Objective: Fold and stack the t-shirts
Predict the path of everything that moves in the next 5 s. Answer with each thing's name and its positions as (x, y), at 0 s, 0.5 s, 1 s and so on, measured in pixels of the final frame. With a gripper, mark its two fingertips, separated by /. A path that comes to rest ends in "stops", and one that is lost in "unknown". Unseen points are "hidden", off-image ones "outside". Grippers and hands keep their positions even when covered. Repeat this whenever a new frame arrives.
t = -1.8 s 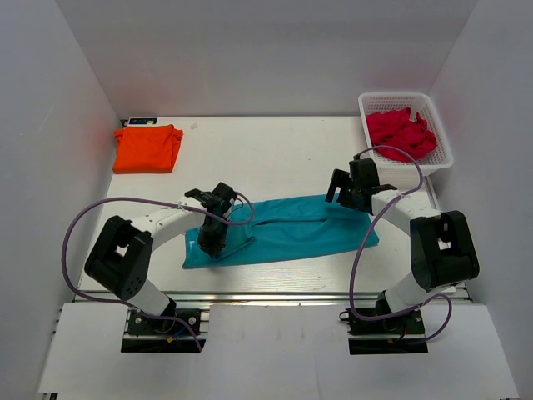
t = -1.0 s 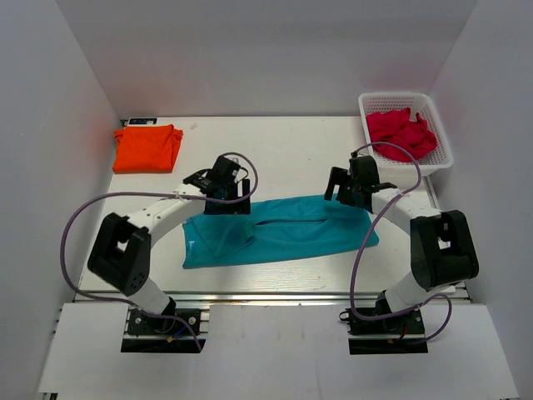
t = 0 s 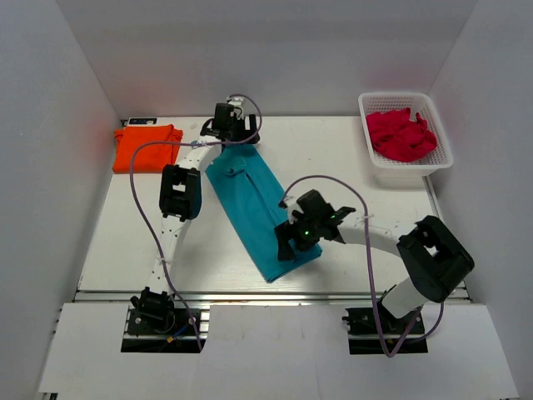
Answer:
teal t-shirt: (260, 211) (250, 206) (247, 204) (247, 204) (247, 204) (247, 205) (248, 204) (248, 188) (247, 177) (247, 173) (248, 171)
robot's left gripper: (240, 139)/(260, 139) (272, 131)/(287, 131) (266, 112)/(283, 111) (214, 162)/(238, 161) (204, 263)/(227, 256) (216, 277)/(220, 275) (227, 260)/(227, 260) (229, 218)/(229, 218) (223, 188)/(223, 188) (222, 173)/(222, 173) (223, 172)/(223, 172)
robot's right gripper: (279, 258)/(295, 247) (250, 276)/(255, 259) (249, 267)/(255, 245) (264, 266)/(278, 248) (266, 275)/(281, 263) (271, 271)/(271, 271) (273, 267)/(273, 267) (269, 221)/(269, 221) (274, 191)/(274, 191) (274, 175)/(274, 175) (276, 175)/(276, 175)

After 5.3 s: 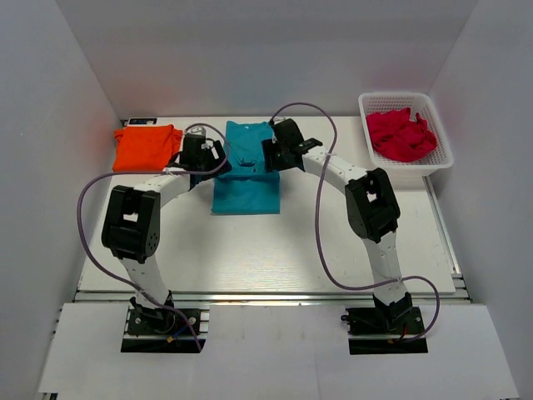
teal t-shirt: (248, 170) (248, 170) (248, 170) (248, 170) (248, 170) (250, 171) (253, 177) (257, 186) (261, 204) (262, 204) (264, 196)
robot's left gripper: (209, 174)/(229, 166) (209, 169)/(230, 163) (208, 202)/(229, 197) (204, 204)/(226, 198) (214, 212)/(226, 209) (219, 215)/(223, 214) (223, 214)/(223, 214) (222, 215)/(222, 215) (222, 210)/(222, 210) (224, 192)/(224, 192) (227, 175)/(227, 175)
robot's right gripper: (266, 168)/(282, 165) (260, 174)/(279, 168) (238, 182)/(255, 175) (248, 160)/(266, 157) (268, 190)/(287, 187) (271, 210)/(283, 210) (276, 211)/(276, 211) (287, 217)/(287, 217) (292, 216)/(292, 216) (295, 197)/(295, 197) (294, 180)/(294, 180)

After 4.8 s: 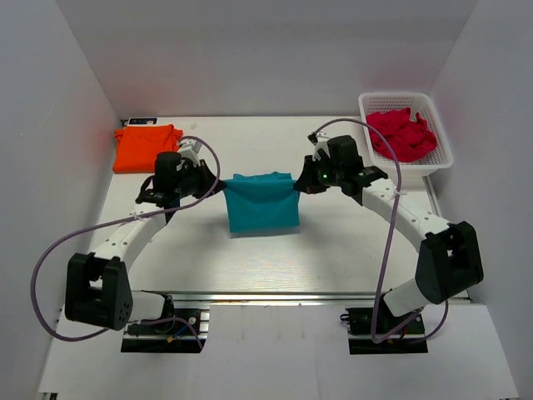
teal t-shirt: (263, 202) (264, 189) (266, 178) (269, 172) (269, 172) (272, 172) stops
robot's left gripper: (225, 185)/(225, 185) (230, 162)/(230, 162) (240, 150)/(240, 150) (238, 145)/(252, 141) (249, 135)/(262, 133) (250, 149)/(263, 145) (243, 135)/(258, 131) (259, 170)/(273, 169) (258, 187)/(270, 184) (246, 174)/(262, 174) (238, 172)/(257, 168)
robot's right gripper: (295, 187)/(295, 187) (292, 169)/(292, 169) (294, 156)/(294, 156) (290, 141)/(308, 144) (276, 142)/(291, 145) (284, 146)/(296, 154) (285, 140)/(298, 144) (276, 170)/(288, 175) (282, 179)/(292, 186) (288, 176)/(299, 180) (301, 161)/(317, 161)

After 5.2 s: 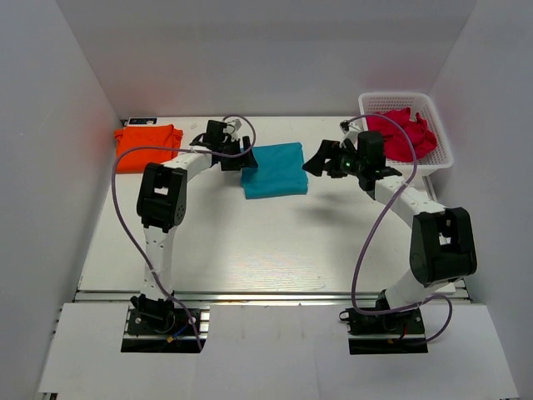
teal t-shirt: (274, 171) (276, 170) (268, 169) (237, 163) (201, 144) (173, 138) (159, 138) (153, 144) (149, 144) stops
robot's left gripper: (241, 169)/(258, 166) (252, 165)/(263, 166) (256, 165)/(256, 165) (224, 135)/(224, 135) (189, 122)/(189, 122) (161, 120)/(161, 120) (141, 116)/(141, 116) (131, 131)/(134, 132) (110, 128)/(136, 131) (152, 126)/(177, 125) (199, 177)/(225, 179)
robot's right gripper: (303, 166)/(321, 167) (304, 168)/(321, 168) (306, 167)/(324, 168) (307, 168)/(325, 169) (307, 168)/(325, 169) (305, 165)/(322, 167) (302, 161)/(320, 164) (302, 159)/(319, 162) (302, 161)/(319, 164) (304, 169)/(322, 172) (314, 190)/(333, 191)

